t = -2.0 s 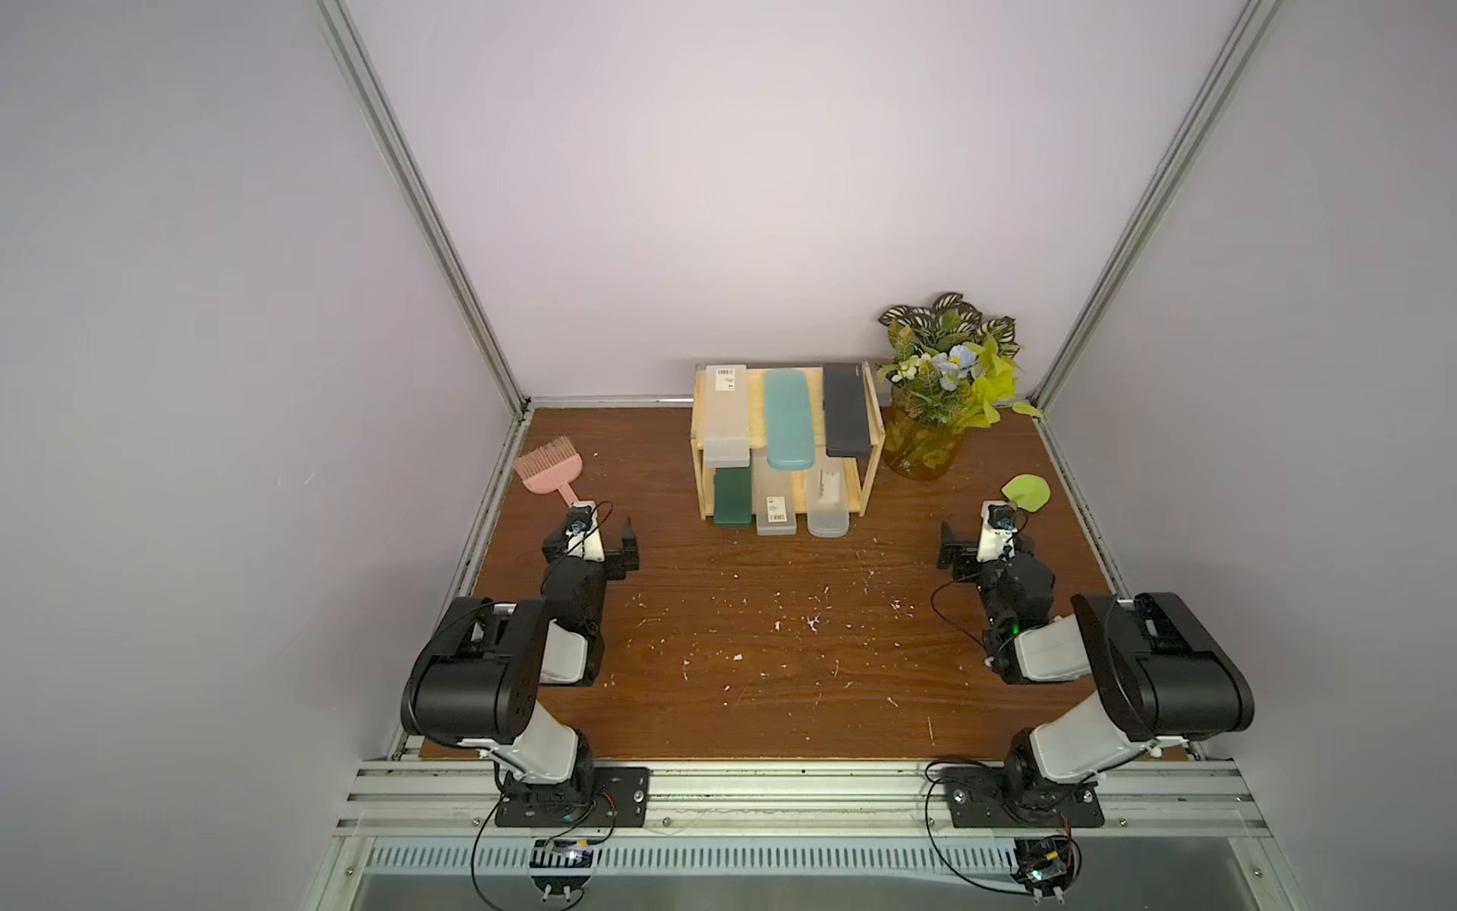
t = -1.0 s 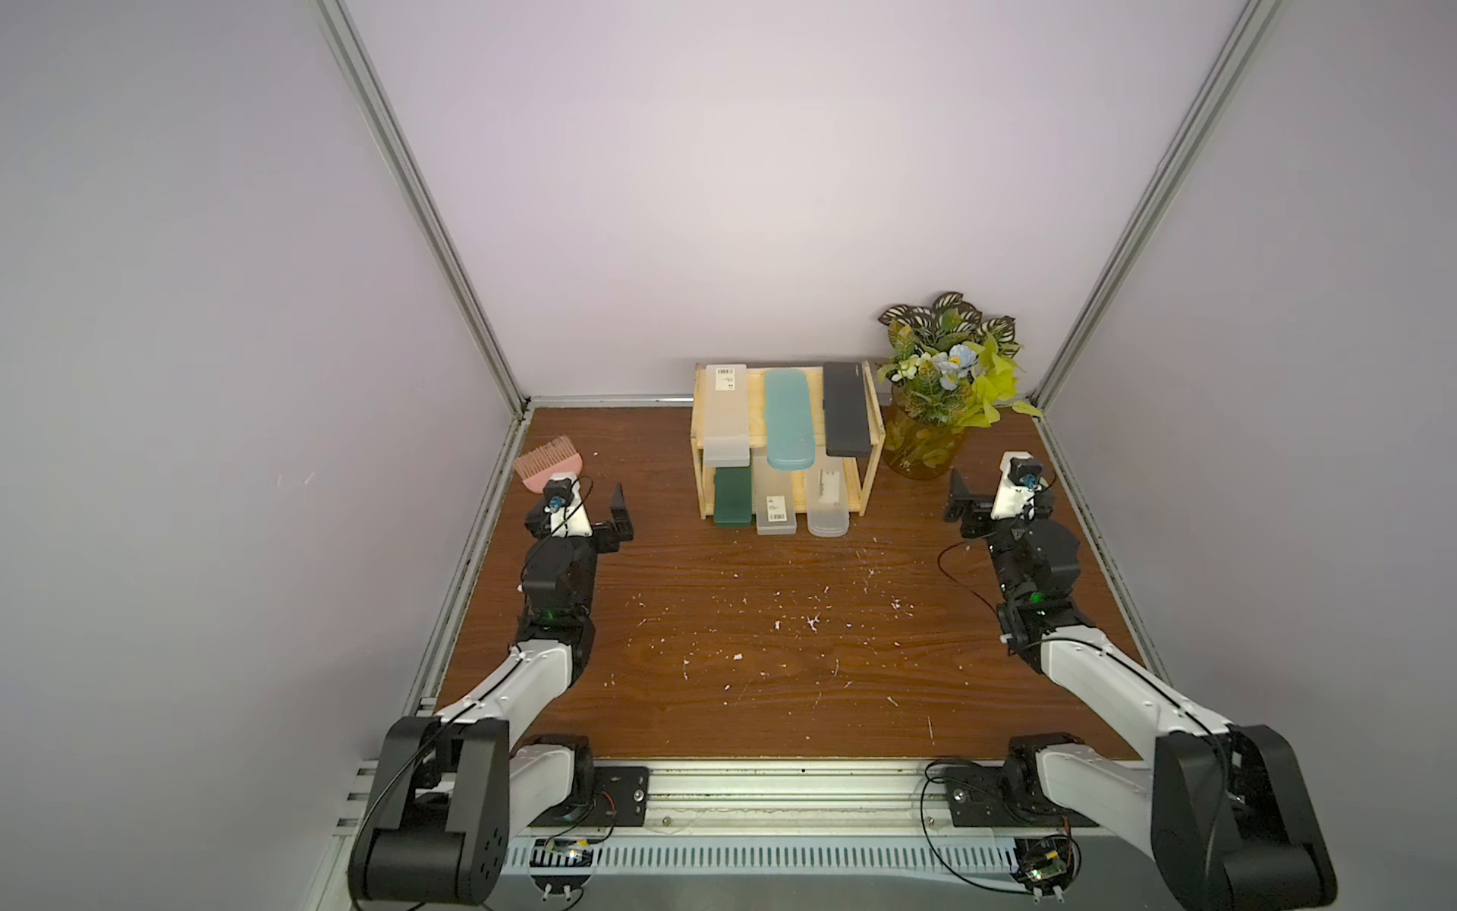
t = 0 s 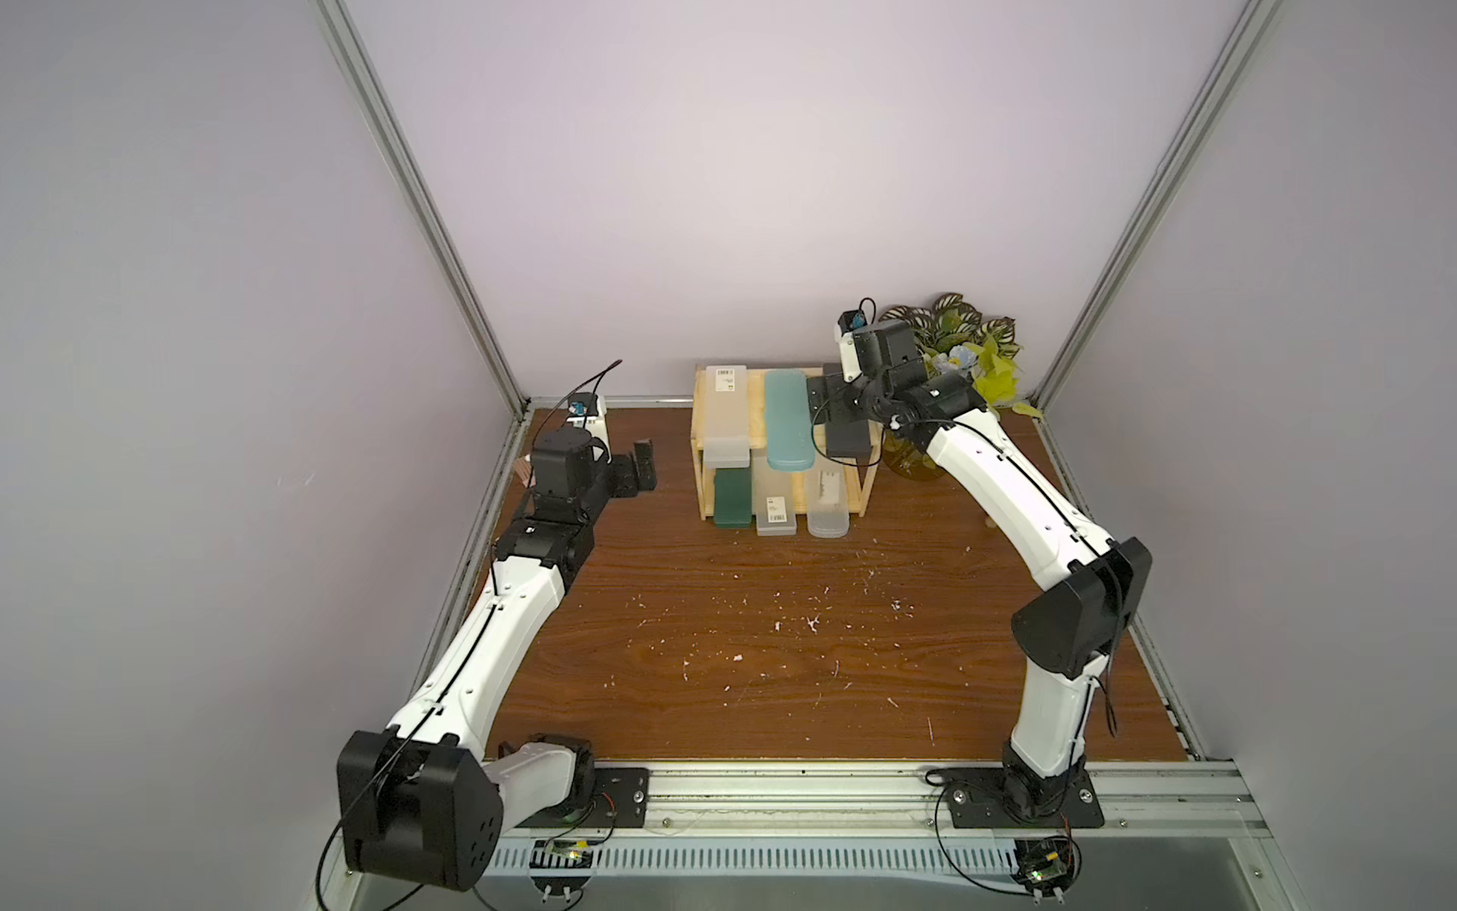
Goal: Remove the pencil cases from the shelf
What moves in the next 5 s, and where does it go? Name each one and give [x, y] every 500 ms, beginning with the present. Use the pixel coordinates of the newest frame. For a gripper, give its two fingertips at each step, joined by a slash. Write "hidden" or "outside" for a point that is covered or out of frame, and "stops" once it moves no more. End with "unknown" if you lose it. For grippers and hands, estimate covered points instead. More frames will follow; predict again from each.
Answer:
black pencil case: [845, 410] [845, 410] [845, 409] [845, 408] [888, 408] [932, 521] [927, 590] [913, 590] stops
robot's left gripper: [594, 445]/[651, 441] [594, 449]/[652, 445] [595, 455]/[652, 451] [595, 457]/[652, 453] [596, 458]/[653, 453] [601, 458]/[658, 452] [609, 460]/[665, 454] stops
robot's right gripper: [814, 395]/[869, 386] [817, 406]/[870, 399] [822, 416]/[871, 411] [832, 414]/[870, 412] [858, 408]/[899, 406] [917, 533]/[960, 532] [907, 596]/[946, 597] [894, 596]/[932, 596] [888, 595]/[925, 595] [880, 596]/[931, 596] [878, 496]/[933, 494]

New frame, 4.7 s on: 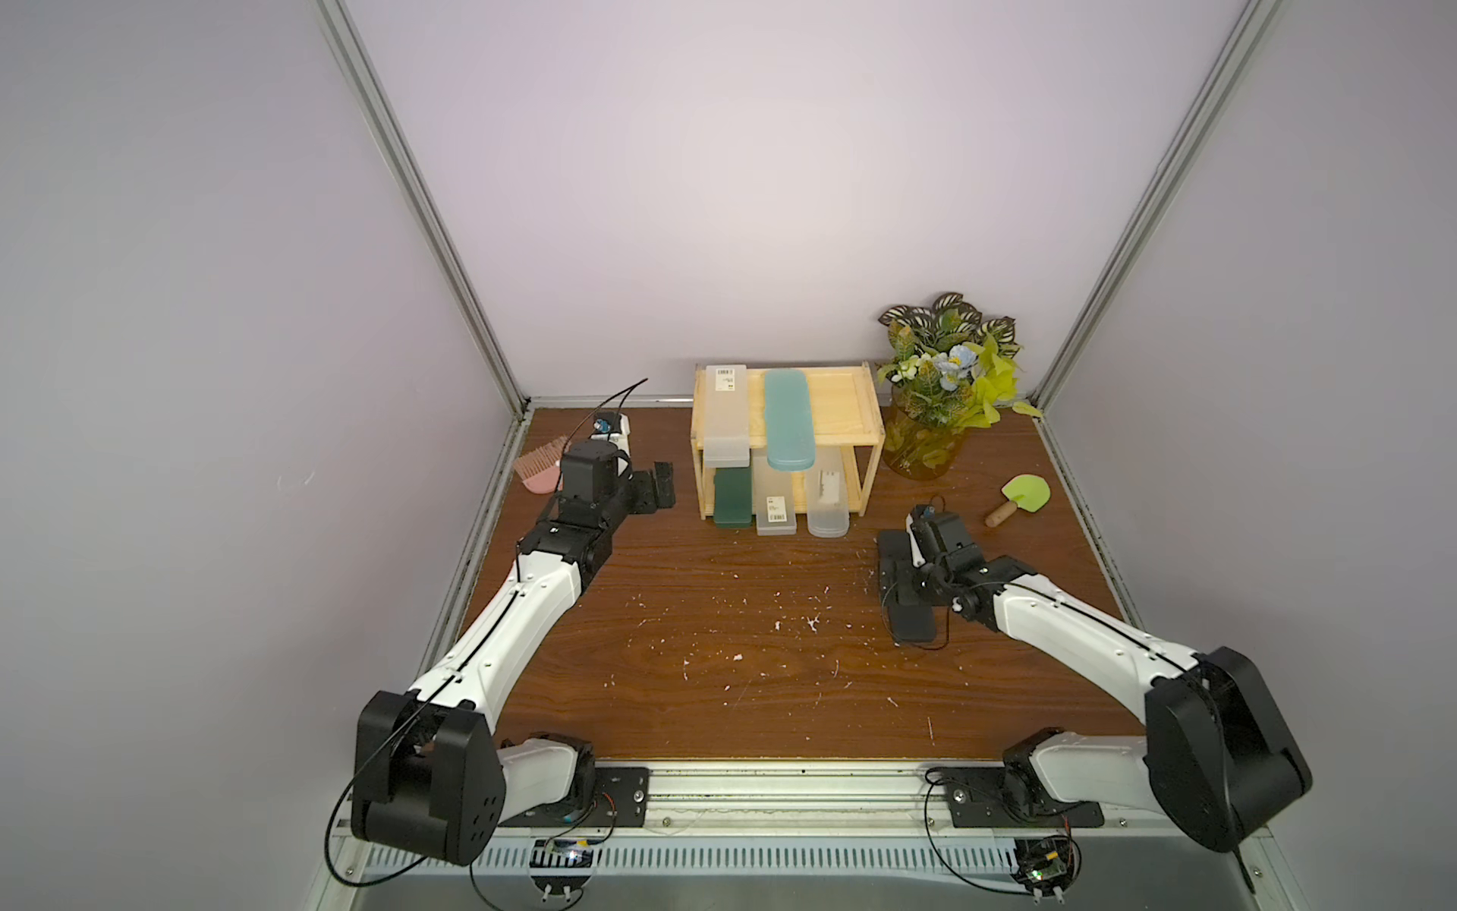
light blue pencil case: [788, 419] [788, 419] [788, 419] [788, 419] [788, 419] [788, 419] [826, 442] [864, 465] [879, 588] [859, 621] [848, 618]
robot's right gripper: [881, 580]/[933, 580] [869, 445]/[926, 442] [788, 370]/[842, 363] [765, 402]/[817, 395] [762, 415]/[812, 407] [765, 417]/[811, 410] [769, 416]/[811, 410] [822, 439]/[869, 432] [858, 604]/[902, 598] [831, 615]/[873, 612] [823, 615]/[864, 613]

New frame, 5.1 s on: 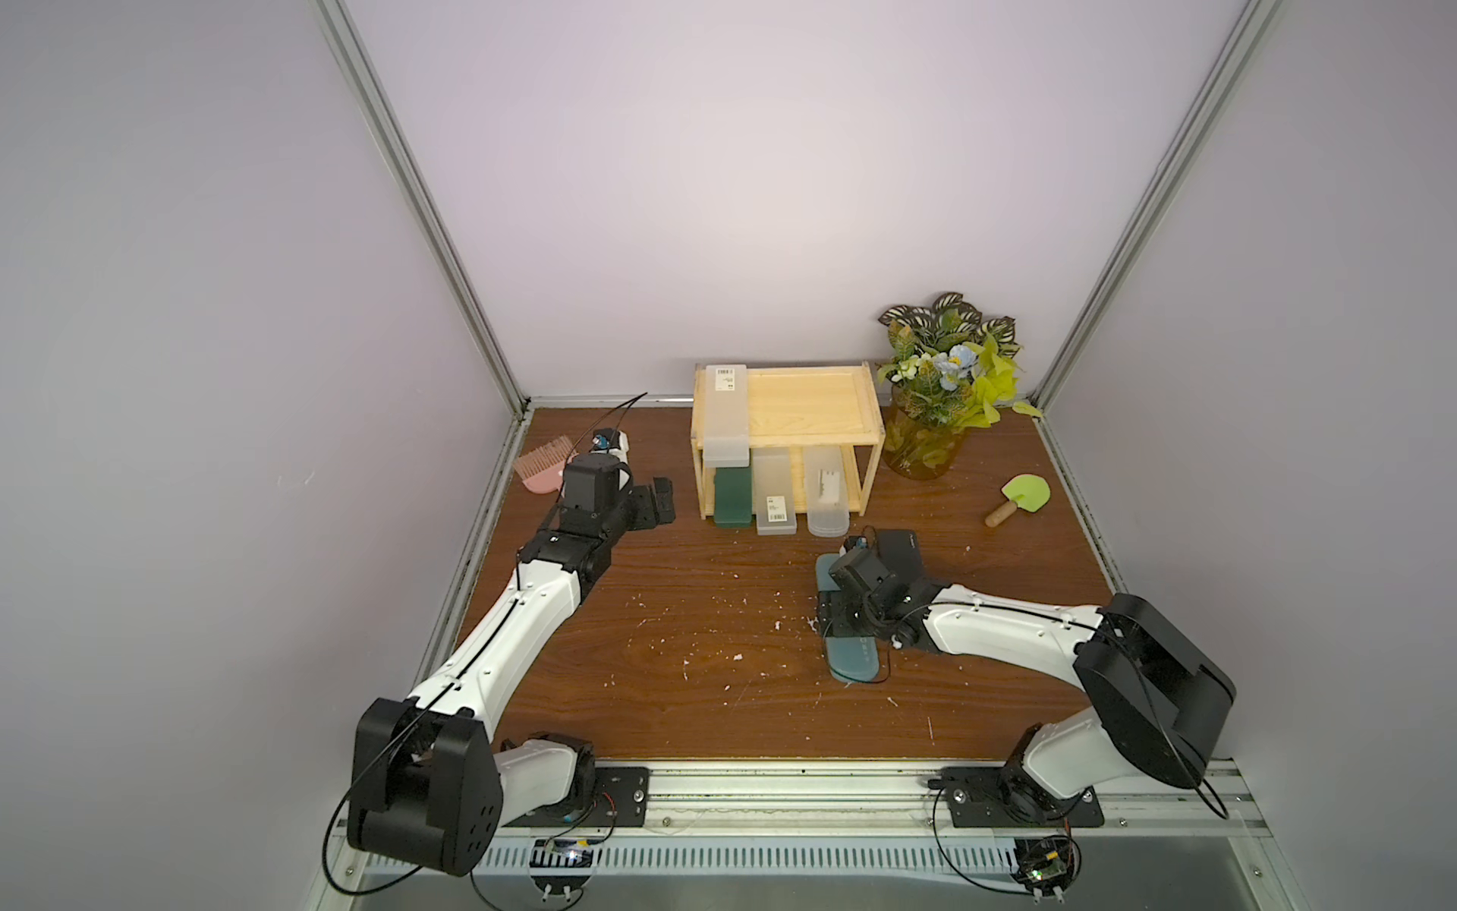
rectangular translucent pencil case: [726, 415] [726, 415] [726, 415] [726, 415] [726, 415] [726, 415] [726, 415] [726, 415] [729, 417] [744, 419] [762, 415]
robot's left gripper: [618, 490]/[672, 484] [620, 491]/[673, 485] [620, 491]/[673, 485] [619, 474]/[673, 468] [639, 441]/[695, 437] [618, 460]/[676, 455] [614, 467]/[671, 463] [616, 472]/[672, 469] stops
robot's right gripper: [823, 612]/[864, 611] [820, 600]/[861, 600] [816, 593]/[863, 594] [814, 558]/[867, 557] [764, 433]/[822, 425] [715, 405]/[766, 396] [706, 405]/[755, 398] [701, 417]/[750, 410] [707, 415]/[750, 410] [727, 419]/[776, 411] [743, 419]/[787, 411]

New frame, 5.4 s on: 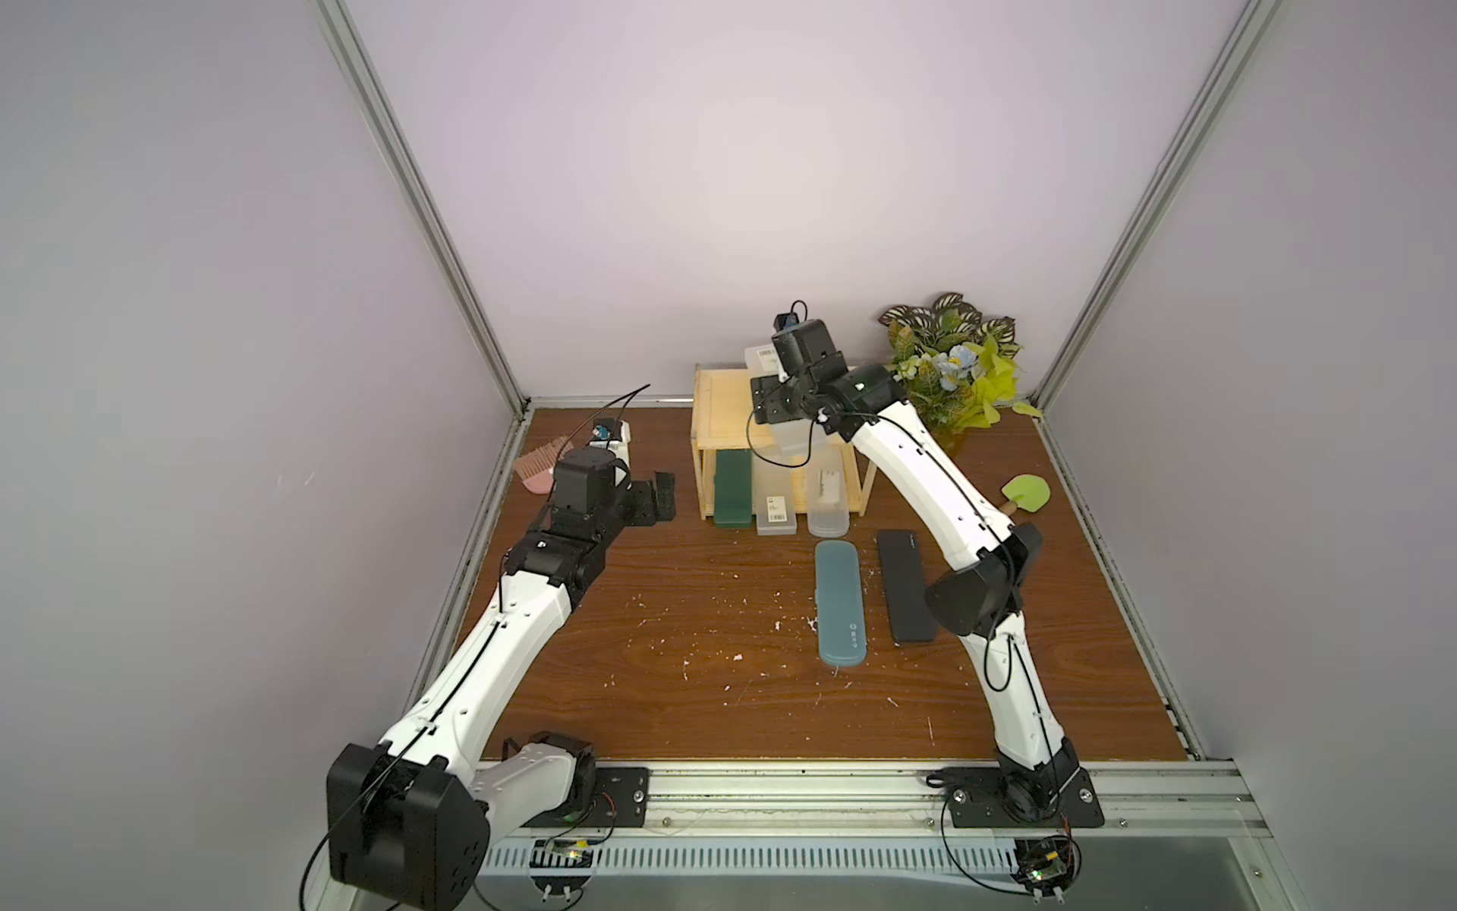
rectangular translucent pencil case: [776, 401] [911, 465] [967, 575] [968, 604] [968, 604] [965, 595] [964, 583] [970, 565] [971, 576] stops
robot's left gripper: [615, 477]/[671, 475] [623, 477]/[678, 473] [640, 478]/[693, 476] [643, 480]/[696, 478] [646, 483]/[698, 481] [646, 483]/[698, 481] [645, 483]/[697, 481] [651, 484]/[702, 481] stops
robot's right gripper: [764, 398]/[807, 390] [910, 459]/[962, 457] [956, 560]/[1005, 567] [947, 565]/[1003, 578] [943, 588]/[994, 603] [942, 586]/[982, 597] [940, 579]/[980, 588] [946, 552]/[987, 555] [948, 571]/[989, 571] stops

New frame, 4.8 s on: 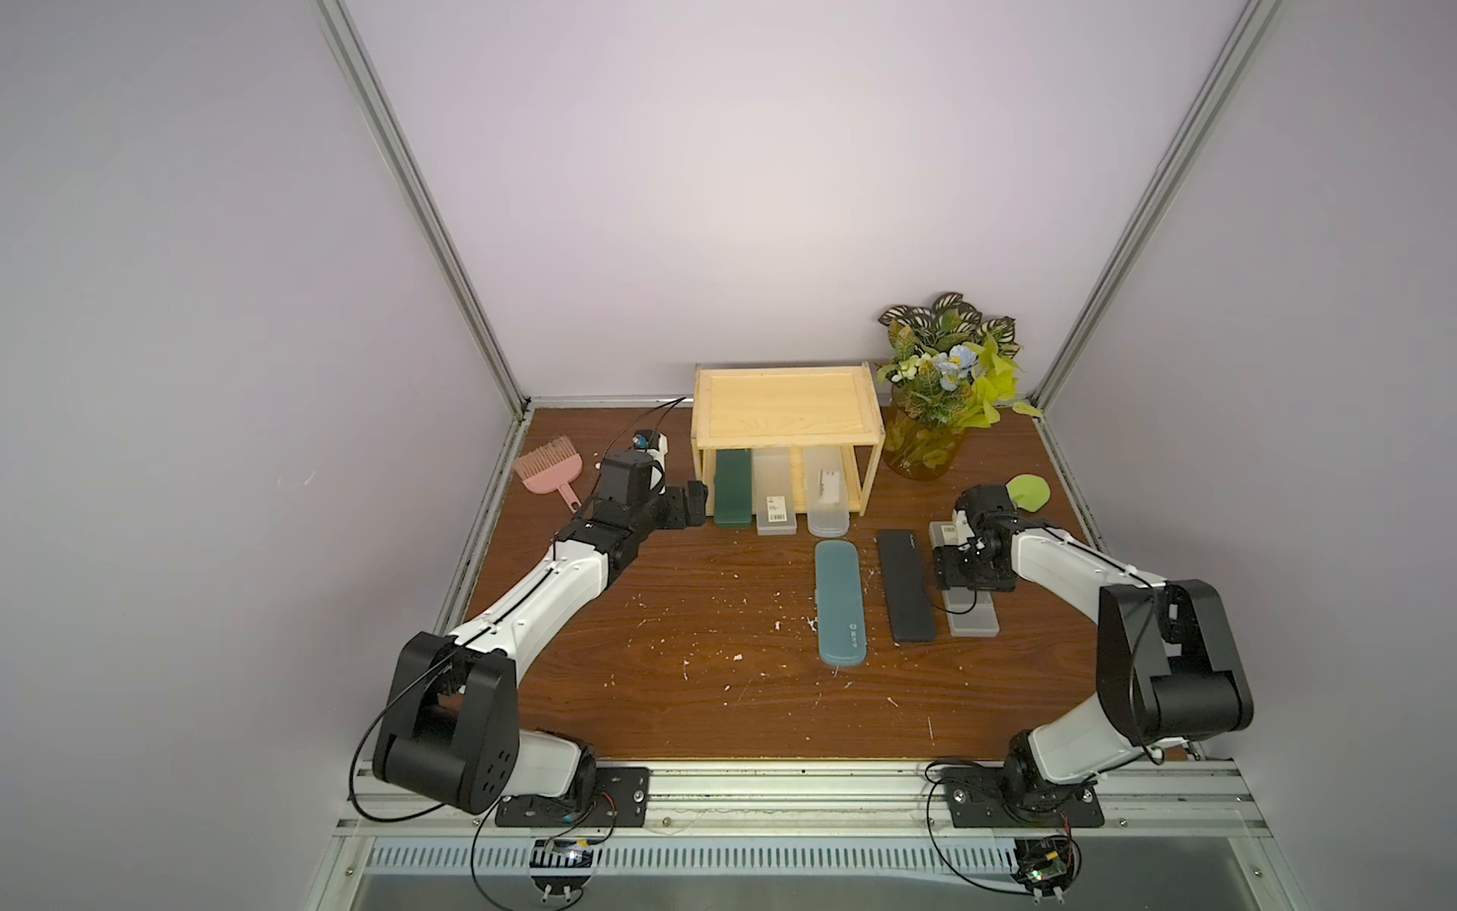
robot's left gripper: [658, 492]/[707, 489] [659, 484]/[710, 482] [706, 476]/[759, 479] [760, 502]/[813, 507] [815, 498]/[867, 506] [823, 498]/[874, 505] [816, 501]/[867, 507] [812, 507]/[863, 511] [810, 516]/[859, 519] stops
robot's right gripper: [943, 574]/[982, 576] [938, 578]/[988, 580] [953, 486]/[1013, 488] [940, 497]/[996, 496] [938, 497]/[994, 497] [936, 504]/[990, 504] stops

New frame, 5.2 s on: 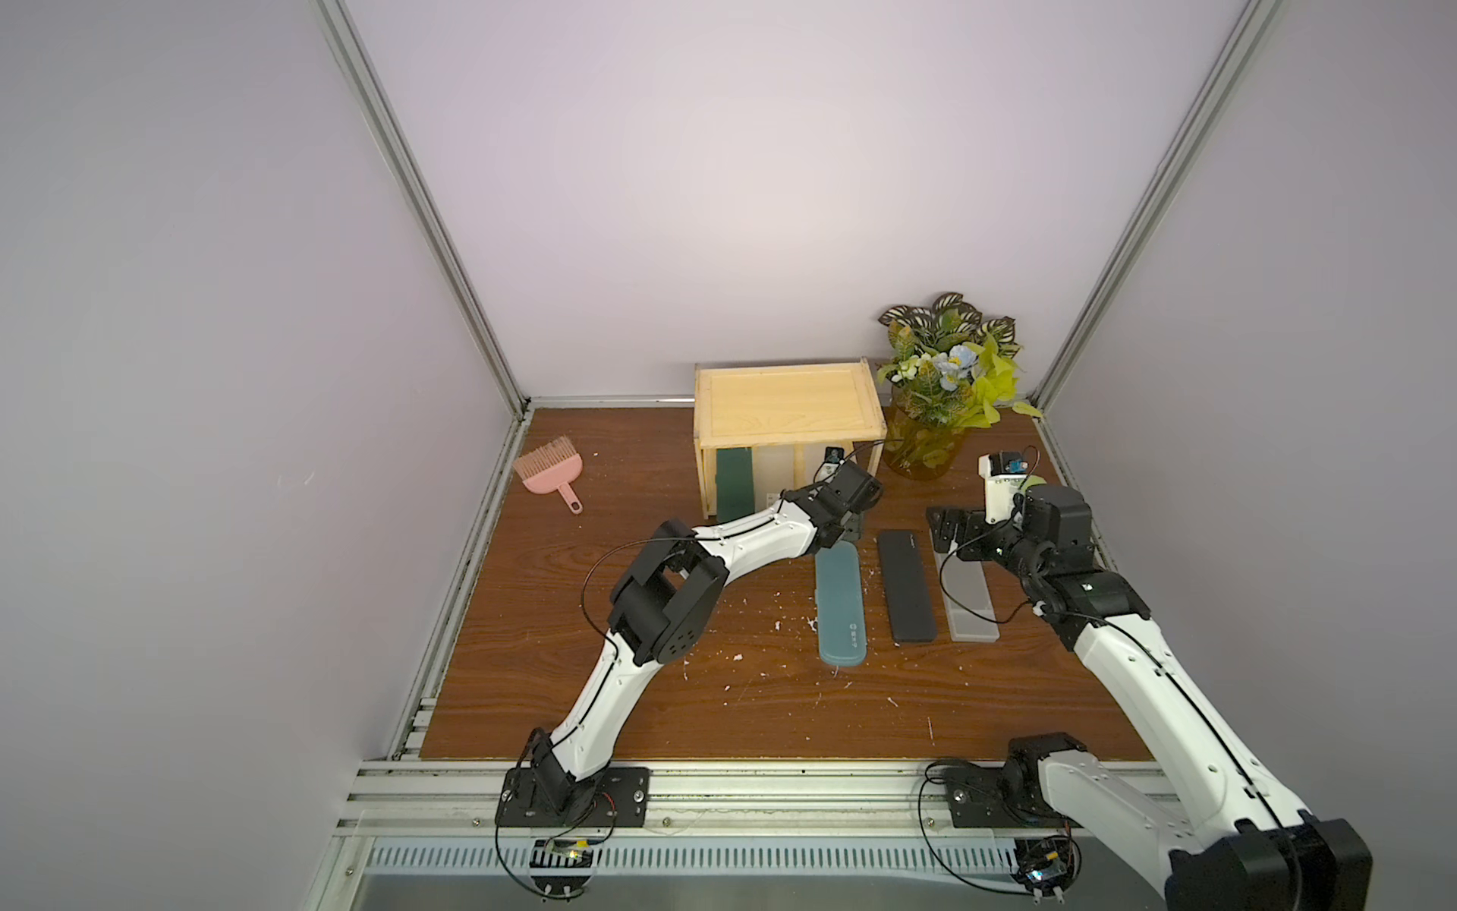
rounded translucent pencil case: [829, 485] [826, 488] [818, 516] [787, 582] [770, 618] [774, 611] stops
robot's left gripper: [815, 510]/[850, 512] [814, 503]/[850, 506] [802, 541]/[841, 545] [781, 629]/[823, 635] [753, 660]/[794, 662] [758, 648]/[800, 649] [759, 647]/[811, 651] [779, 560]/[837, 565] [767, 525]/[820, 533] stops

